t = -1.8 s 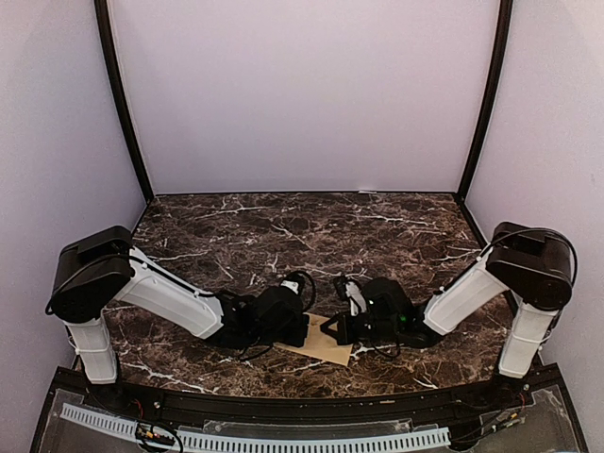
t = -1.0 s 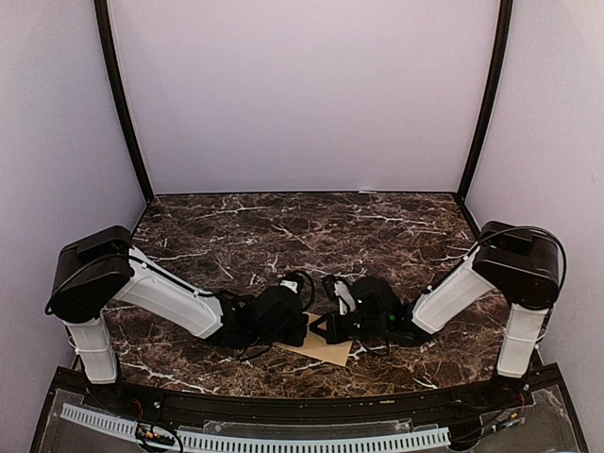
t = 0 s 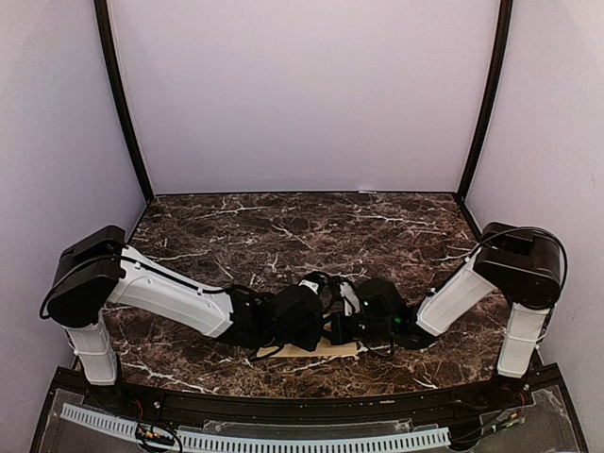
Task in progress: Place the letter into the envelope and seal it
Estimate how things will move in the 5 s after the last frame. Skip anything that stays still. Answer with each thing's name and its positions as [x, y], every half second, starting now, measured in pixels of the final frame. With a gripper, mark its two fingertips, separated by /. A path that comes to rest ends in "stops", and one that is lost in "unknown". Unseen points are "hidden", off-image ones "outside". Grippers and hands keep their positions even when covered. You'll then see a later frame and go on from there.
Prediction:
green and white glue stick: hidden hidden hidden hidden hidden hidden hidden [384, 312] [385, 312] [387, 312] [372, 273]
robot's left gripper: [316, 325]/[317, 326] [310, 329]/[311, 330] [297, 327]/[298, 327] [288, 327]/[289, 327] [290, 326]/[290, 327] [290, 327]/[291, 327] [293, 318]/[294, 319] [281, 307]/[291, 311] [275, 310]/[285, 314] [275, 310]/[285, 314] [280, 301]/[293, 308]
robot's right gripper: [316, 327]/[316, 327] [316, 327]/[316, 327] [316, 327]/[316, 327] [307, 328]/[307, 328] [304, 332]/[304, 332] [321, 330]/[321, 330] [333, 326]/[334, 326] [367, 319]/[390, 311] [380, 303]/[397, 298] [382, 306]/[388, 304] [366, 283]/[373, 282]

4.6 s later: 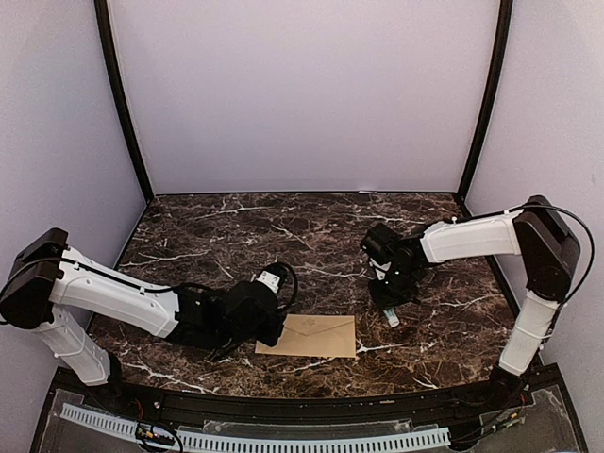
green and white glue stick: [388, 311] [366, 260] [343, 237] [343, 228] [344, 225] [344, 223] [344, 223] [343, 241] [344, 225] [345, 211] [342, 220]
robot's left gripper: [275, 310]/[285, 314] [285, 288]/[300, 296] [309, 253]/[327, 275] [339, 249]/[347, 268] [349, 250]/[353, 258] [346, 247]/[350, 255] [346, 246]/[352, 253] [352, 272]/[352, 282] [351, 273]/[351, 283] [348, 231]/[355, 238] [343, 233]/[350, 240]
robot's right gripper: [381, 306]/[388, 304] [360, 254]/[366, 253] [338, 226]/[342, 224] [341, 213]/[343, 210] [341, 215]/[344, 212] [334, 231]/[341, 226] [333, 227]/[338, 224] [332, 249]/[333, 242] [333, 249]/[339, 226] [331, 214]/[345, 208] [334, 208]/[341, 206]

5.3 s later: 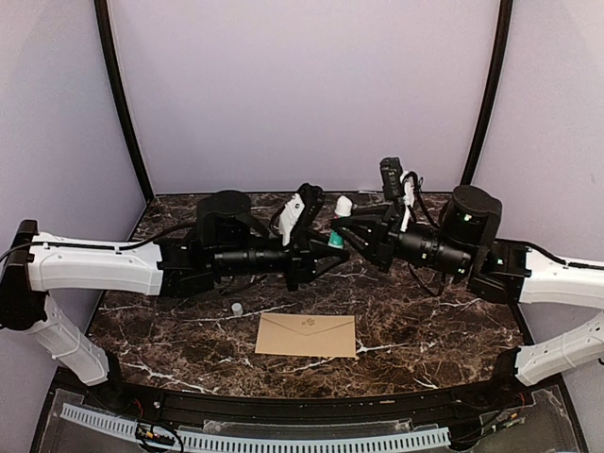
green and white glue stick: [340, 226] [337, 241] [344, 215] [344, 207] [339, 219] [339, 227] [343, 217] [346, 211] [342, 230] [337, 250] [334, 264]
robot's left gripper: [344, 248]/[349, 256] [343, 271]/[342, 281] [347, 232]/[353, 239] [342, 227]/[349, 233] [343, 241]/[348, 249] [348, 262]/[349, 271] [352, 232]/[358, 238] [353, 235]/[358, 241] [334, 259]/[342, 283] [320, 232]/[333, 248] [332, 249]/[338, 255]
robot's right gripper: [333, 221]/[338, 216] [332, 244]/[334, 226] [328, 216]/[340, 209] [333, 208]/[341, 206] [328, 222]/[332, 218] [330, 243]/[332, 226] [333, 211]/[338, 208] [330, 214]/[334, 211] [329, 250]/[332, 244] [323, 273]/[326, 266] [322, 275]/[324, 267]

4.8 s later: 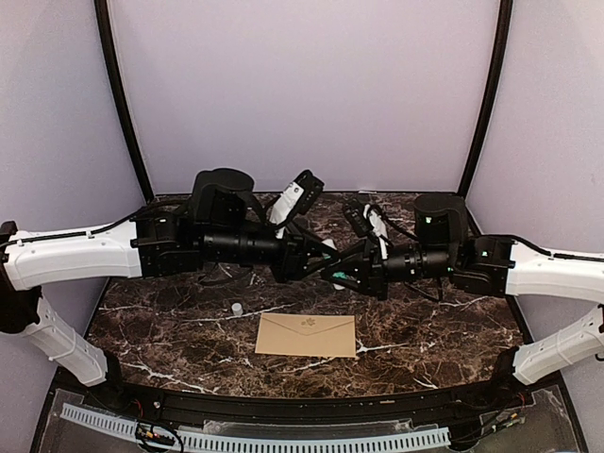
green and white glue stick: [334, 264] [333, 256] [332, 243] [337, 236] [341, 238] [342, 237] [342, 237] [342, 235] [345, 246] [364, 260] [371, 273]
robot's left gripper: [329, 247]/[338, 255] [329, 248]/[335, 253] [324, 230]/[329, 232] [329, 224]/[332, 225] [334, 225]/[336, 226] [334, 225]/[336, 226] [334, 223]/[336, 224] [332, 223]/[335, 224] [318, 237]/[325, 239] [261, 255]/[276, 257] [224, 300]/[244, 304]
robot's right gripper: [322, 275]/[325, 268] [324, 273]/[334, 251] [341, 274]/[353, 245] [342, 265]/[350, 233] [339, 268]/[346, 238] [339, 261]/[346, 234] [334, 246]/[340, 229] [333, 236]/[336, 229] [338, 247]/[342, 241] [359, 259]/[364, 254] [366, 272]/[371, 268]

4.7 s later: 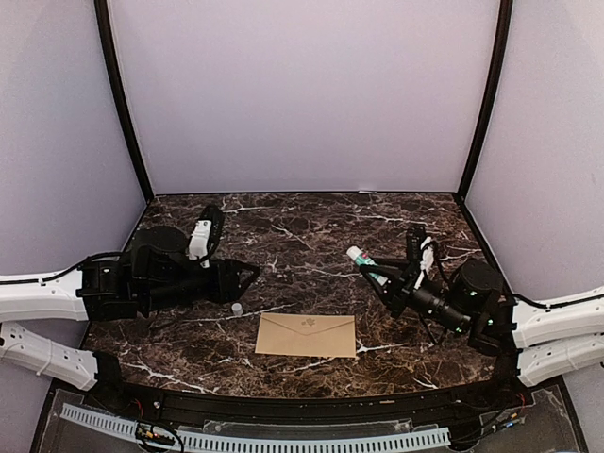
green and white glue stick: [369, 267] [373, 277] [376, 279] [377, 281] [377, 282] [368, 284] [354, 274] [341, 265] [337, 264] stops
small white cap: [237, 309] hidden hidden hidden hidden [261, 278] [285, 259] [302, 244] [304, 245] stops
robot's left gripper: [242, 268]/[259, 270] [221, 309]/[240, 313] [223, 309]/[241, 312] [231, 306]/[243, 308] [234, 305]/[242, 306] [248, 288]/[256, 289] [294, 250]/[298, 250] [301, 239]/[301, 239] [307, 244]/[306, 244] stops
robot's right gripper: [362, 266]/[367, 261] [366, 275]/[371, 271] [371, 278]/[375, 274] [371, 280]/[376, 276] [371, 281]/[376, 277] [365, 285]/[370, 280] [348, 278]/[351, 271] [336, 269]/[338, 262] [331, 266]/[333, 259] stops

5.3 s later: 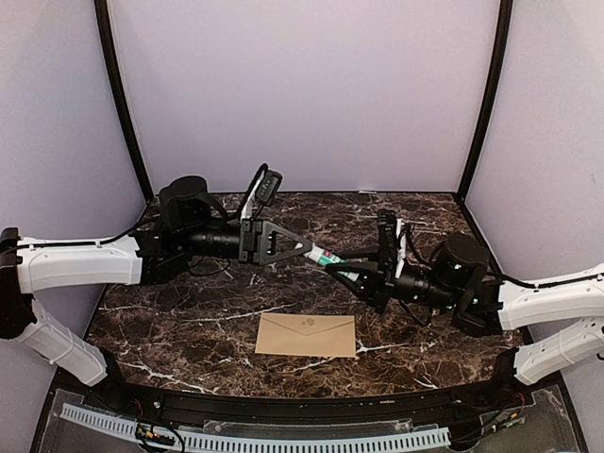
green and white glue stick: [332, 262] [331, 262] [328, 261] [325, 256] [322, 244] [318, 230] [313, 215] [315, 203] [321, 187] [321, 187] [323, 196]
small white cap: [304, 248] [304, 249] [303, 248] [301, 241] [299, 228] [296, 213] [293, 198] [294, 186] [298, 170] [301, 172] [307, 182]
robot's left gripper: [311, 246]/[311, 245] [310, 247]/[311, 248] [311, 247]/[313, 247] [311, 241]/[312, 240] [310, 228]/[311, 226] [308, 214]/[309, 211] [304, 199]/[305, 196] [312, 185]/[313, 184] [315, 166]/[315, 165] [317, 169]/[319, 165] [320, 200]/[323, 197]
robot's right gripper: [327, 267]/[330, 260] [326, 266]/[329, 259] [323, 265]/[326, 258] [318, 260]/[321, 253] [316, 247]/[320, 240] [311, 232]/[315, 225] [301, 215]/[306, 208] [309, 200]/[310, 196] [299, 176]/[303, 171] [303, 179]/[310, 173] [302, 219]/[316, 206]

